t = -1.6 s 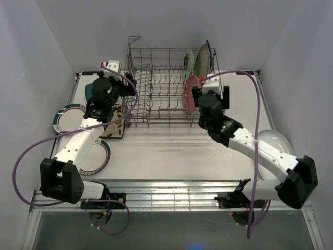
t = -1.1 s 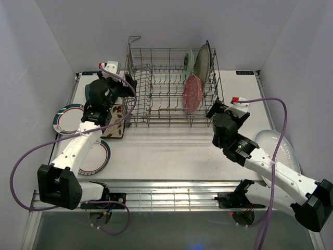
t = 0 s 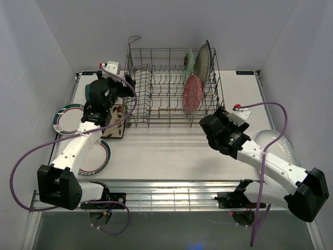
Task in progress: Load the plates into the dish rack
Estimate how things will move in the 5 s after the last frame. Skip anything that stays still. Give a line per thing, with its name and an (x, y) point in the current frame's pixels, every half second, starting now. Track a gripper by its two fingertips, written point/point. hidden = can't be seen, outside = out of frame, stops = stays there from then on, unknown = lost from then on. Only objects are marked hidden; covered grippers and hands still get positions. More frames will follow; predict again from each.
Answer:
robot's left gripper: (116, 78)/(134, 81) (109, 76)/(128, 79) (139, 80)/(154, 90) (154, 90)/(168, 100) (154, 101)/(167, 112) (159, 105)/(169, 117) (166, 102)/(176, 114) (166, 103)/(176, 115) (165, 105)/(175, 117) (163, 109)/(173, 122) (163, 109)/(173, 122)
robot's right gripper: (220, 115)/(235, 125) (231, 123)/(244, 135) (231, 122)/(244, 134) (223, 122)/(239, 131) (230, 141)/(248, 145) (232, 142)/(250, 147) (245, 139)/(261, 150) (248, 133)/(262, 145) (249, 129)/(261, 143) (249, 123)/(260, 137) (246, 125)/(255, 137)

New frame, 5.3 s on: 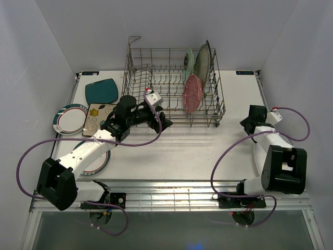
white oval platter: (277, 161) (277, 161) (277, 161) (277, 163) (276, 165) (274, 167) (261, 164) (250, 160) (240, 159) (225, 160) (205, 158)
robot's left gripper: (163, 109)/(173, 122) (163, 109)/(173, 123) (164, 110)/(173, 123) (164, 110)/(173, 123) (164, 110)/(173, 123) (164, 110)/(173, 124) (164, 109)/(173, 123) (164, 109)/(173, 123) (160, 106)/(171, 119) (136, 91)/(152, 99) (124, 89)/(142, 94)
robot's right gripper: (247, 126)/(256, 136) (250, 125)/(259, 137) (250, 132)/(258, 142) (252, 136)/(258, 144) (254, 142)/(259, 147) (257, 146)/(258, 147) (242, 143)/(243, 144) (227, 142)/(229, 143) (216, 146)/(217, 147) (200, 150)/(201, 150) (177, 150)/(178, 150)

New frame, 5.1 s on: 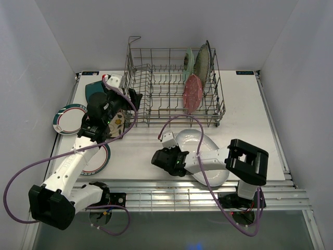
white oval platter: (202, 158) (191, 155) (190, 155) (190, 155) (190, 155) (190, 155) (190, 155) (190, 155) (184, 154) (174, 155) (167, 154)
robot's left gripper: (124, 88)/(141, 94) (125, 89)/(142, 94) (126, 89)/(143, 95) (127, 89)/(144, 96) (132, 91)/(148, 99) (138, 97)/(151, 108) (139, 99)/(152, 111) stops
robot's right gripper: (176, 151)/(176, 151) (163, 156)/(166, 154) (159, 163)/(168, 153) (166, 156)/(177, 148) (196, 161)/(208, 161) (210, 164)/(223, 166) (215, 163)/(226, 168) (212, 165)/(222, 168) (210, 165)/(213, 166) (202, 164)/(204, 164) (193, 159)/(195, 159)

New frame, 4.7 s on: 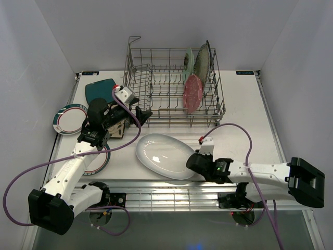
white oval platter: (168, 156) (166, 153) (168, 150) stops
robot's left gripper: (140, 99)/(152, 112) (140, 100)/(152, 113) (141, 100)/(153, 113) (141, 101)/(153, 114) (142, 103)/(152, 118) (150, 108)/(159, 126) (161, 123)/(167, 143) (173, 142)/(173, 161) (177, 147)/(175, 166) (177, 152)/(175, 170) (175, 154)/(173, 169)
robot's right gripper: (196, 162)/(198, 162) (194, 154)/(197, 153) (199, 146)/(201, 146) (197, 143)/(208, 143) (198, 144)/(209, 145) (198, 153)/(207, 155) (196, 151)/(203, 154) (197, 153)/(204, 155) (198, 150)/(203, 152) (198, 150)/(198, 150) (197, 150)/(198, 150)

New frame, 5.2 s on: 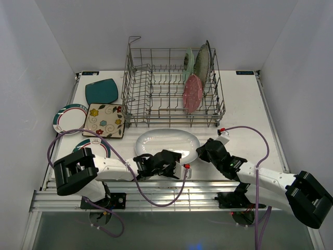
white oval platter: (168, 147) (168, 147) (170, 146) (170, 148) (172, 147) (171, 143) (170, 135) (168, 128) (167, 120) (169, 108) (174, 95)
robot's left gripper: (174, 153)/(174, 166) (174, 160)/(173, 163) (175, 163)/(175, 163) (176, 165)/(176, 165) (177, 165)/(177, 165) (179, 161)/(179, 161) (178, 154)/(178, 154) (178, 148)/(178, 148) (178, 139)/(178, 139) (181, 127)/(181, 127) (183, 114)/(183, 114)
robot's right gripper: (197, 149)/(198, 149) (197, 149)/(197, 149) (199, 150)/(199, 150) (200, 152)/(200, 153) (202, 151)/(203, 151) (204, 145)/(204, 145) (203, 136)/(203, 136) (202, 128)/(203, 128) (201, 118)/(202, 118) (204, 103)/(205, 103) (208, 90)/(209, 90)

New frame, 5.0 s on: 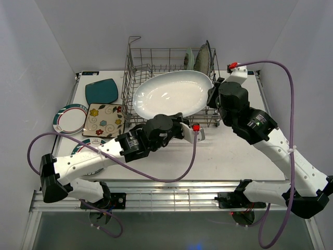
white oval platter: (173, 95) (177, 84) (183, 75) (188, 70) (191, 61) (190, 57) (187, 57) (186, 58) (184, 61) stops
robot's left gripper: (183, 115)/(183, 115) (184, 103)/(184, 103) (184, 94)/(184, 94) (190, 89)/(190, 89) (194, 78)/(194, 78) (193, 75)/(193, 75) (191, 74)/(191, 74) (191, 74)/(191, 74) (189, 76)/(189, 76) stops
robot's right gripper: (208, 91)/(208, 91) (209, 82)/(209, 82) (205, 75)/(206, 76) (207, 72)/(207, 72) (206, 65)/(206, 65) (203, 62)/(203, 62) (197, 57)/(198, 57) (192, 55)/(193, 55) (186, 55)/(186, 55) (183, 55)/(183, 55) (182, 55)/(183, 54)

